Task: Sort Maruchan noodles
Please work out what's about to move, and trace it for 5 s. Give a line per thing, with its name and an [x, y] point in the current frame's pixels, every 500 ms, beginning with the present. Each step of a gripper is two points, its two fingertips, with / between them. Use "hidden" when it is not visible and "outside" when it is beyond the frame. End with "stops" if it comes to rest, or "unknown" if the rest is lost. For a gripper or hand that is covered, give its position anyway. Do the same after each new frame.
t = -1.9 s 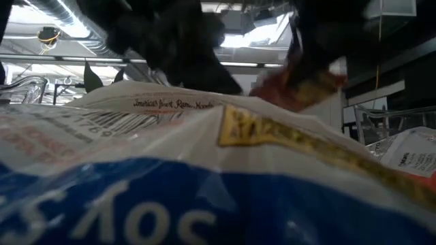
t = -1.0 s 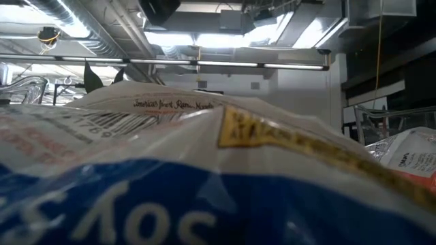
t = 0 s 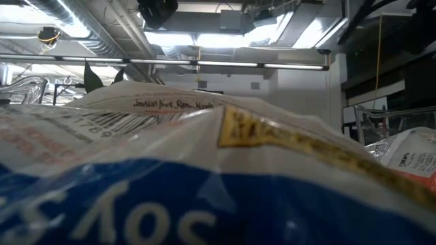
orange chicken ramen packet: [414, 165] [414, 165] [414, 165] [415, 165] [414, 166] [411, 169] [411, 170] [406, 169] [397, 166] [390, 160] [360, 124]
left gripper: [157, 28]/[152, 28] [256, 50]/[248, 60] [354, 72]/[344, 91] [353, 123]/[337, 133] [346, 141]/[328, 148] [330, 142]/[315, 146] [324, 143]/[310, 146] [318, 143]/[306, 146] [307, 142]/[296, 145] [290, 137]/[276, 140] outside
right gripper: outside outside outside [426, 126]/[435, 126] [420, 138]/[435, 135] [395, 150]/[410, 148] outside outside [396, 147]/[405, 146] [381, 141]/[396, 146] [330, 73]/[343, 72]

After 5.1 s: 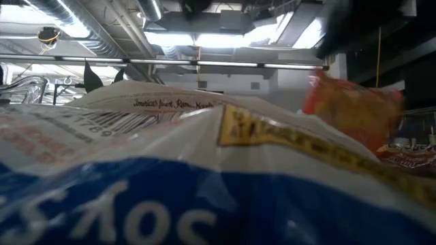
orange chicken ramen packet: [353, 116] [399, 169] [399, 169] [385, 148] [387, 163] [378, 167] [351, 167] [351, 167] hidden [313, 126] [247, 92]
left gripper: outside outside [308, 46]/[298, 66] [300, 129]/[283, 136] [283, 137]/[268, 141] [272, 140]/[259, 143] [272, 140]/[259, 143] [272, 140]/[259, 143] [270, 140]/[257, 143] [247, 131]/[233, 135] outside
right gripper: [317, 56]/[330, 53] outside outside outside [375, 119]/[383, 120] [385, 80]/[399, 78] [346, 78]/[375, 75] [315, 126]/[344, 150] [324, 147]/[346, 161] [309, 123]/[325, 137] outside

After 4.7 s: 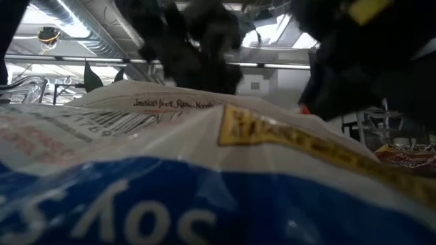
orange chicken ramen packet: [313, 126] [203, 69] [94, 11] hidden hidden hidden [0, 80] [0, 83] [0, 83] hidden hidden
right gripper: [300, 105]/[315, 121] outside outside outside outside outside [7, 35]/[24, 1] outside outside outside outside

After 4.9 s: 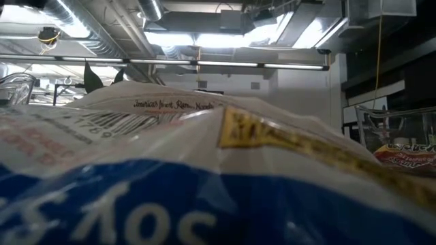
clear plastic bin: [3, 103] [10, 105] [17, 108] stops
right gripper: outside outside outside [167, 102]/[187, 112] [172, 115]/[191, 121] [181, 128]/[192, 130] [175, 99]/[183, 105] outside outside outside outside

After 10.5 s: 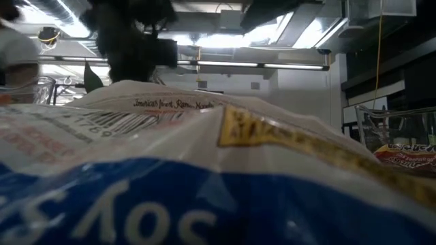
blue ramen packet: hidden hidden hidden hidden hidden hidden [146, 102] [146, 65] [149, 41] [154, 72] [150, 83]
left gripper: [140, 109]/[123, 109] [143, 131]/[123, 131] [143, 133]/[123, 133] [143, 133]/[124, 133] [143, 133]/[126, 133] [143, 110]/[129, 111] [143, 83]/[133, 84] outside outside outside outside
right gripper: [240, 27]/[245, 31] [222, 50]/[231, 55] [168, 79]/[192, 91] [153, 97]/[177, 108] [150, 113]/[169, 120] [154, 110]/[168, 116] [158, 102]/[169, 107] [157, 53]/[166, 59] [154, 25]/[162, 33] [154, 66]/[161, 73] [146, 79]/[154, 84]

